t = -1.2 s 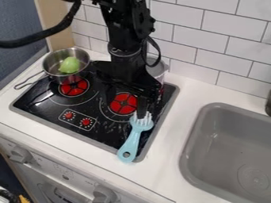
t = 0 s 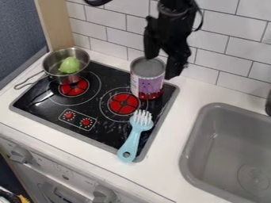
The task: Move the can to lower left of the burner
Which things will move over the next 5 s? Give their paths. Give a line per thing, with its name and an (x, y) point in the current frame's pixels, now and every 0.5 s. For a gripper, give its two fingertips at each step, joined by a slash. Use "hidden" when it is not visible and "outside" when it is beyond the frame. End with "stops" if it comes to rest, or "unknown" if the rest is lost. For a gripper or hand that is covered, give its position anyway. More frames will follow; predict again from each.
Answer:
purple can: (147, 78) (147, 79) (147, 80) (139, 83) (124, 87) (108, 90) (87, 90) (66, 91) (58, 92) (56, 92) (56, 92)
black robot gripper: (169, 78)/(149, 58) (174, 84)/(158, 63) (179, 89)/(168, 68) (169, 94)/(160, 73) (150, 98)/(140, 78) (130, 101)/(119, 81) (110, 100)/(98, 80) (90, 98)/(76, 78) (86, 95)/(70, 75) (87, 88)/(70, 68) (89, 79)/(71, 59)

